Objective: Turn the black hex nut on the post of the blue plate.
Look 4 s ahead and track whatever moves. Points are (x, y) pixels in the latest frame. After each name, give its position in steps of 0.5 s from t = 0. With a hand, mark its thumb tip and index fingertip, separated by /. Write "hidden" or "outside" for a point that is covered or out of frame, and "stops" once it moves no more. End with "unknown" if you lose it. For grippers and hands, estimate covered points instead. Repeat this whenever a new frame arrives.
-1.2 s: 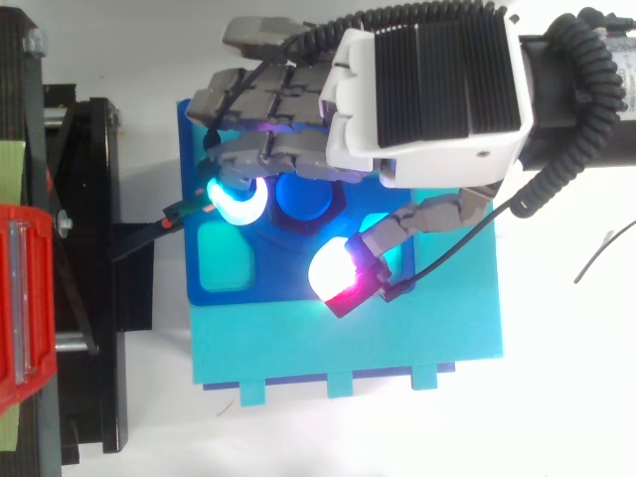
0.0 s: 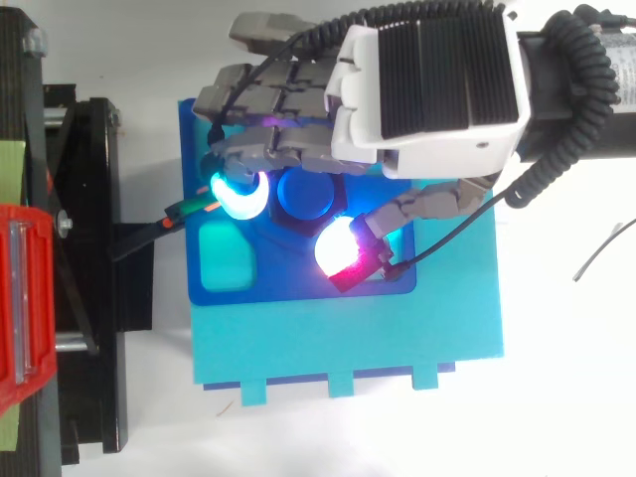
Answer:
five-fingered robot hand: (336, 255)/(241, 200) (332, 270)/(239, 200) (341, 284)/(246, 198) (401, 295)/(296, 192) (487, 359)/(360, 215) (590, 457)/(433, 258) (611, 475)/(440, 275) (611, 475)/(429, 272) (611, 475)/(426, 270)

